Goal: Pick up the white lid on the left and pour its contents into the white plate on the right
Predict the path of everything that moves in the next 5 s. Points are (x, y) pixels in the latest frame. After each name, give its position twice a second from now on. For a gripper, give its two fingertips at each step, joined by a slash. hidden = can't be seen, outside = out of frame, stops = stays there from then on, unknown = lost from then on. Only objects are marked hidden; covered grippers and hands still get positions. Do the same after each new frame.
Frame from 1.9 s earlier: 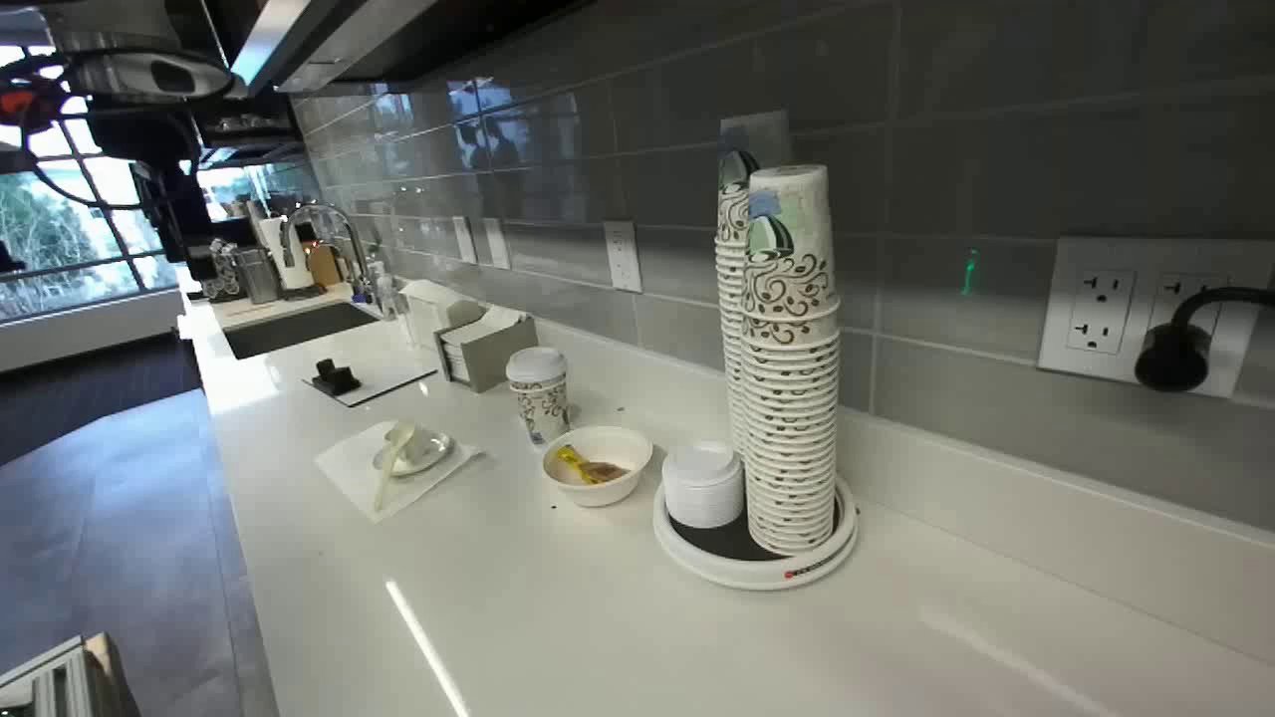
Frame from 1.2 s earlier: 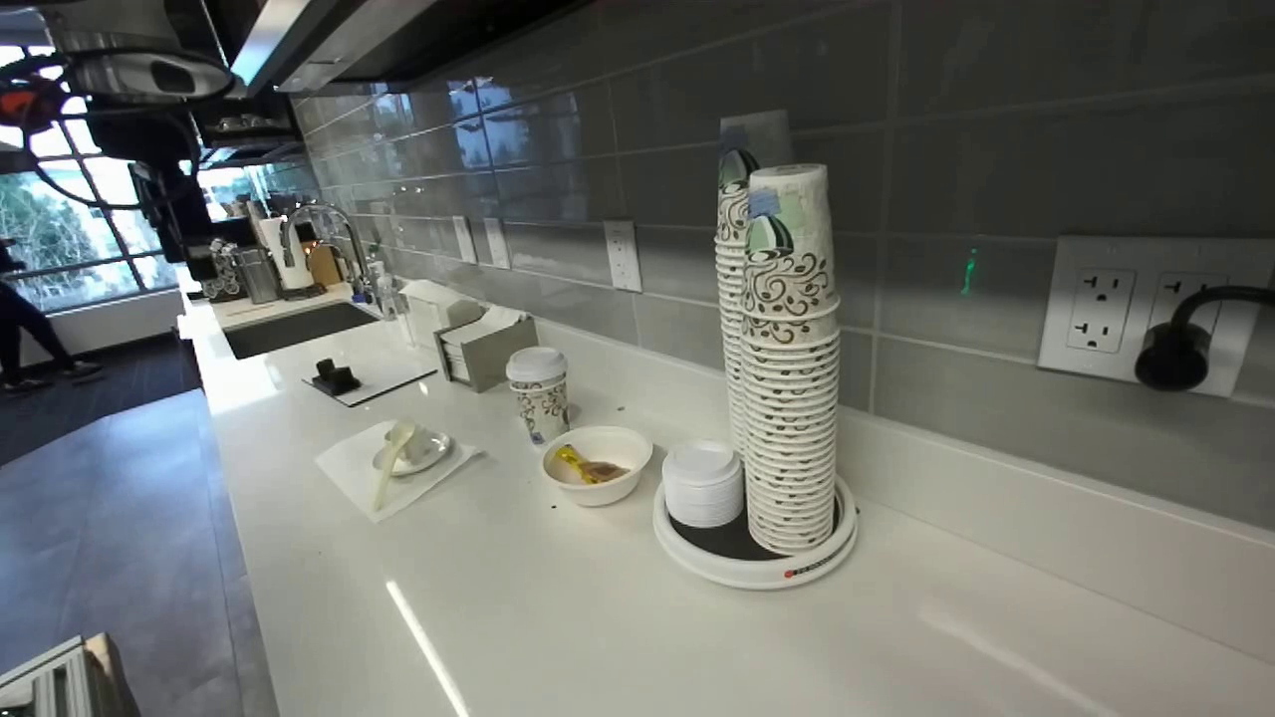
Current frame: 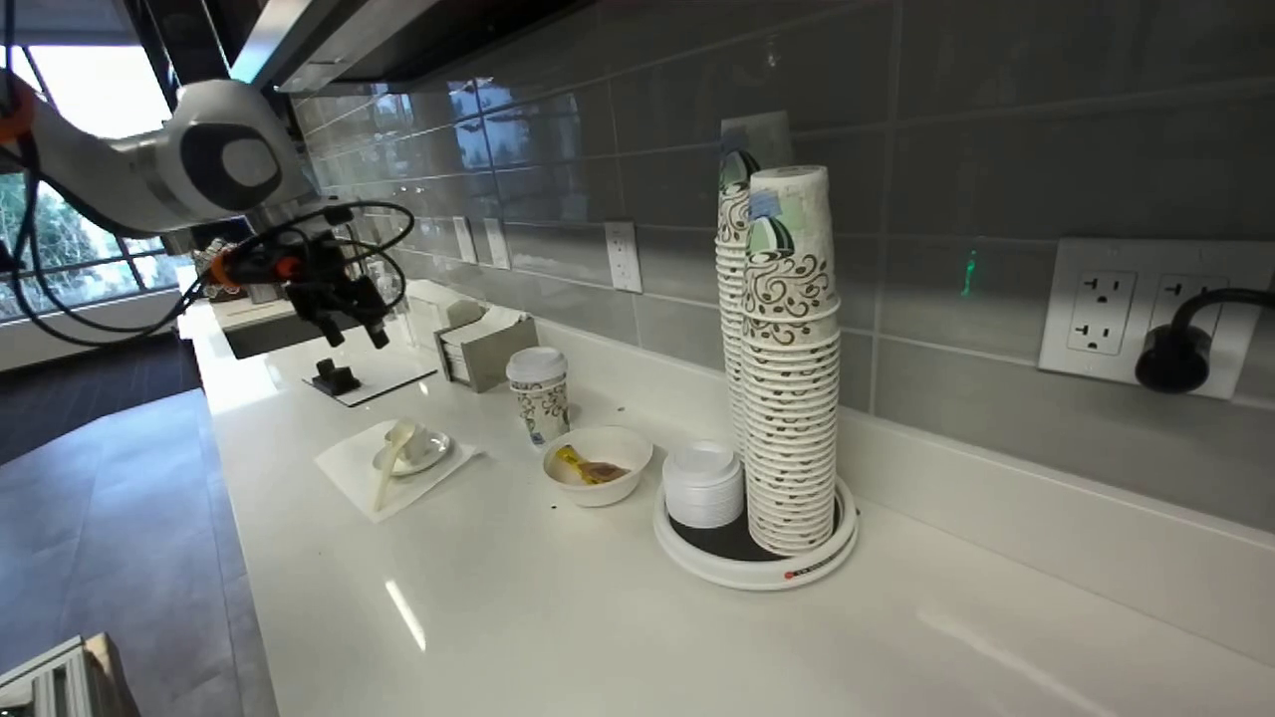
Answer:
gripper: (383, 344)/(342, 343) (438, 344)/(401, 346) (442, 347)/(405, 349) (446, 347)/(410, 350) (472, 380)/(440, 382) (484, 394)/(452, 397) (510, 391)/(478, 395) (525, 399)/(505, 402) (526, 404)/(521, 405) stops

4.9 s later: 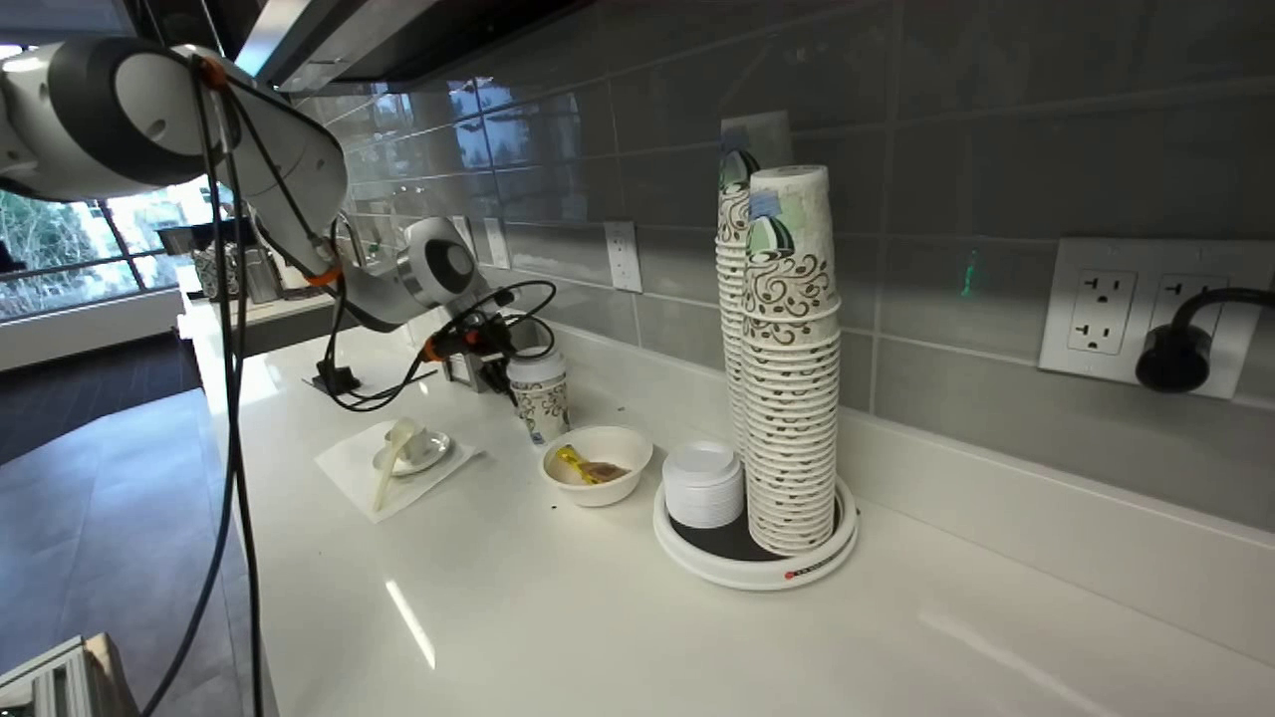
white plastic cup lid: hidden hidden hidden hidden (520, 394) (493, 382) (470, 375) (464, 371) (510, 376) (552, 385) (570, 401)
gripper: (533, 406)/(523, 408) (530, 411)/(525, 411) (528, 410)/(526, 410) (525, 408)/(524, 408) (507, 393)/(506, 393) (485, 376)/(484, 376) (461, 372)/(460, 372) (453, 366)/(452, 367) (504, 363)/(504, 363) (544, 376)/(544, 376) (567, 386)/(567, 386)

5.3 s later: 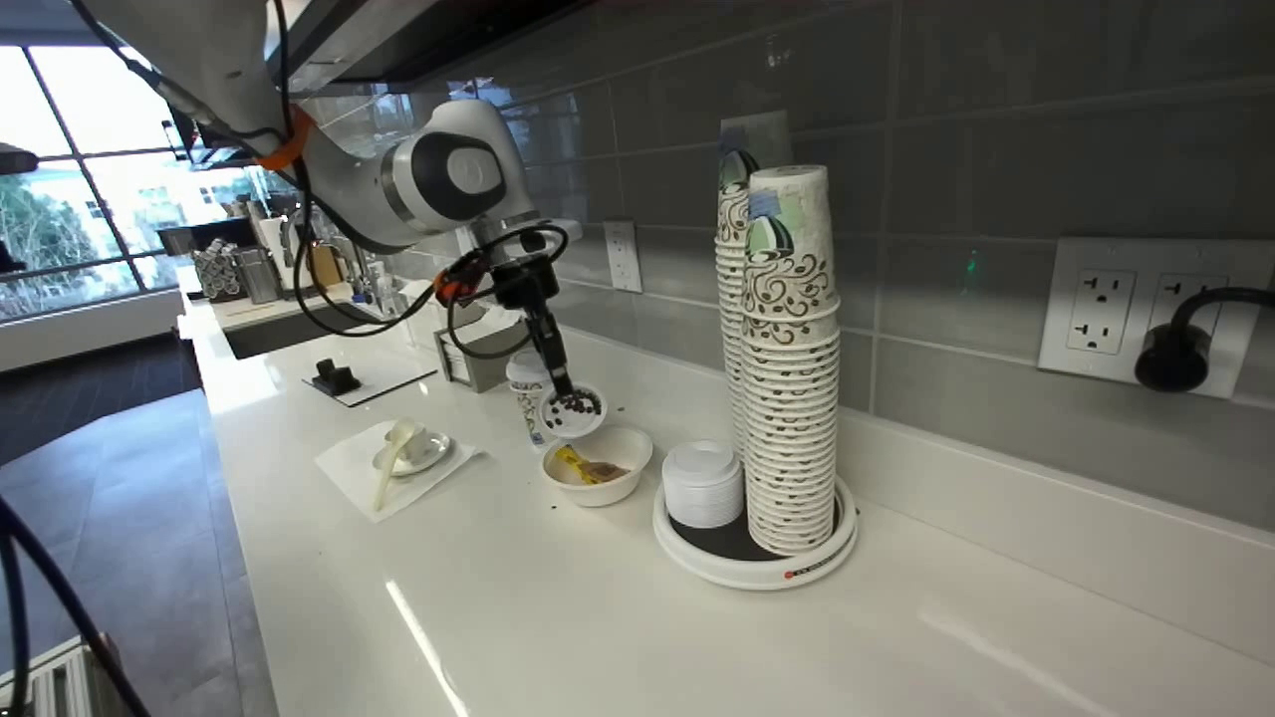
white plastic cup lid: (572, 410) (562, 422) (569, 420) (596, 417) (605, 413) (610, 408) (612, 407) (613, 412) (622, 413) (622, 407) (601, 398)
gripper: (566, 391)/(566, 390) (558, 397)/(557, 397) (563, 398)/(562, 397) (589, 391)/(588, 389) (591, 387)/(591, 385) (607, 375)/(607, 373) (615, 380)/(615, 378) (615, 385)/(615, 383) (624, 386)/(624, 384) (630, 377)/(631, 375) (603, 372)/(604, 370)

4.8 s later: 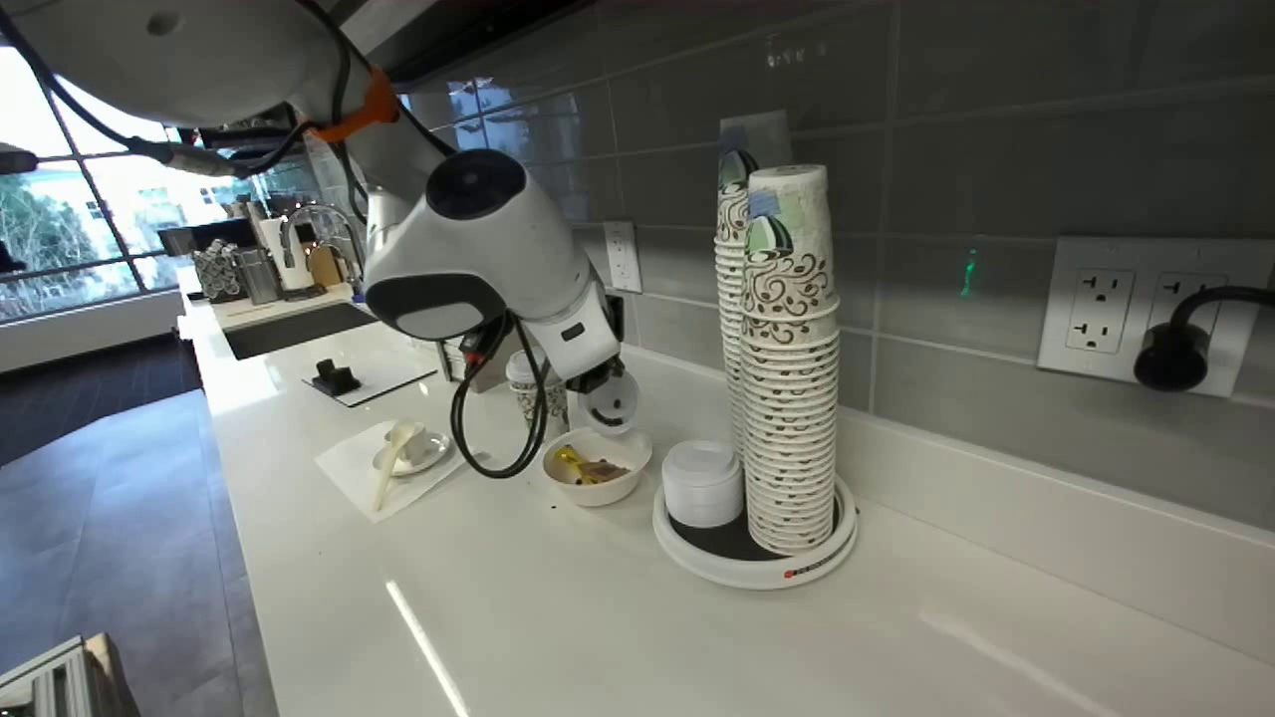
white plastic cup lid: (608, 402) (592, 392) hidden hidden hidden hidden (604, 394) (595, 398) (590, 427) (586, 465) (576, 505)
gripper: (617, 375)/(618, 373) (599, 367)/(599, 365) (603, 372)/(604, 370) (614, 361)/(615, 359) (621, 358)/(622, 356) (617, 360)/(618, 358) (613, 354)/(614, 351) (603, 361)/(604, 359) (590, 395)/(591, 393) (588, 432)/(588, 429) (582, 461)/(583, 459)

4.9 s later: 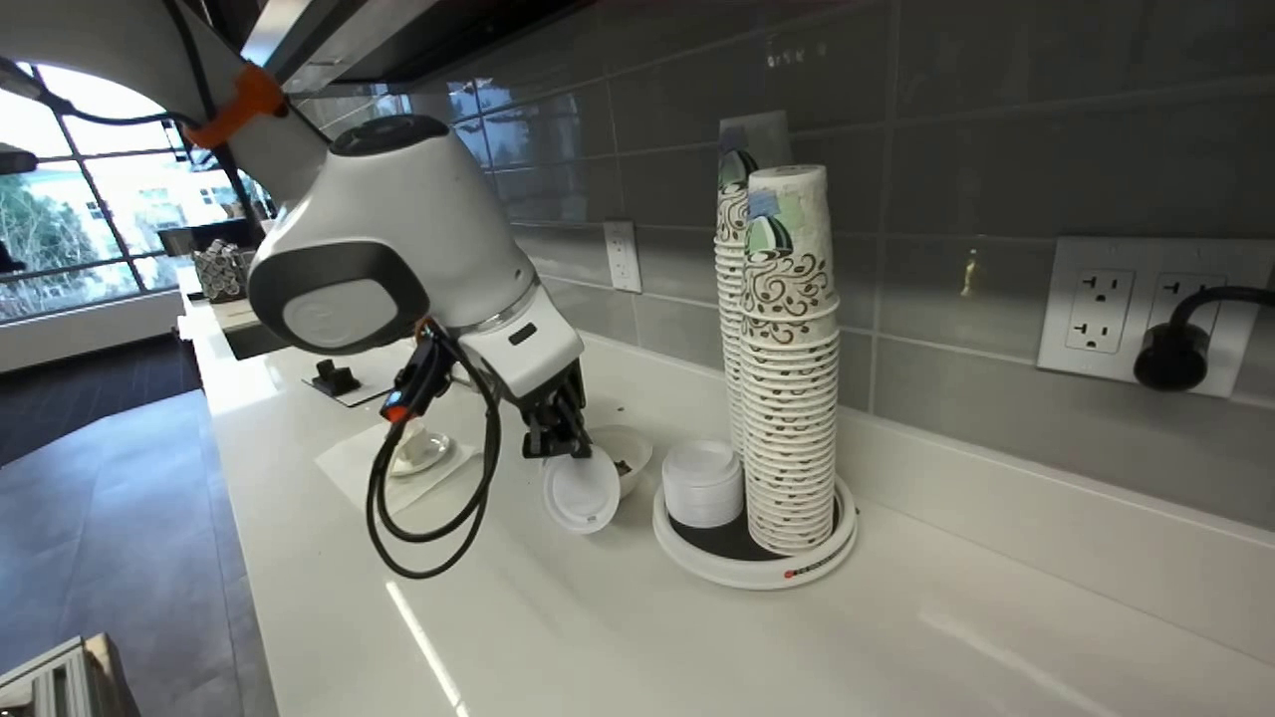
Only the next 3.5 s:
white plastic cup lid: (582, 490) (559, 545) (537, 600) (534, 665) (617, 695) (657, 684) (673, 675) (673, 675)
gripper: (583, 455)/(584, 453) (572, 492)/(572, 490) (541, 555)/(542, 553) (536, 618)/(537, 616) (614, 659)/(614, 655) (678, 651)/(676, 614) (673, 609)/(680, 552) (659, 595)/(670, 541)

